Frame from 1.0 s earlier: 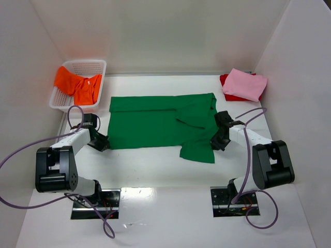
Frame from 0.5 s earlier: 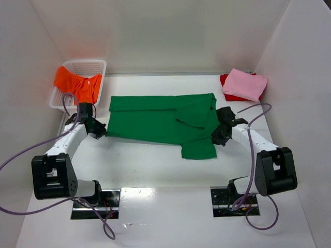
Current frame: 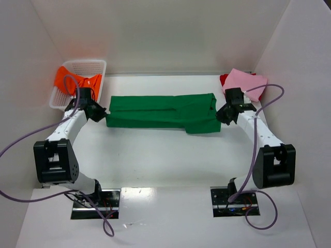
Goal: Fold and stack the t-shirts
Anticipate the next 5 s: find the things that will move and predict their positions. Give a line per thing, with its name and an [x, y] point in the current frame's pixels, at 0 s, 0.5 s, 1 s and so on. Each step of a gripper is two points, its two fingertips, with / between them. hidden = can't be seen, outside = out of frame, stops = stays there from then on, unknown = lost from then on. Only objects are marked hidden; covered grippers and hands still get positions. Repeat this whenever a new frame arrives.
left gripper: [107, 116]/[108, 114] [109, 109]/[110, 107] [110, 105]/[111, 103] [111, 102]/[113, 99] [110, 98]/[122, 86] [119, 103]/[130, 91] [127, 109]/[139, 96] [133, 113]/[144, 100] [133, 114]/[145, 101] [134, 114]/[145, 102] [138, 117]/[150, 105]
right gripper: [216, 116]/[217, 119] [212, 105]/[214, 107] [210, 99]/[211, 101] [207, 97]/[209, 100] [203, 90]/[213, 100] [199, 99]/[210, 108] [196, 109]/[207, 116] [195, 114]/[201, 118] [193, 104]/[196, 106] [190, 95]/[196, 99] [192, 98]/[203, 105]

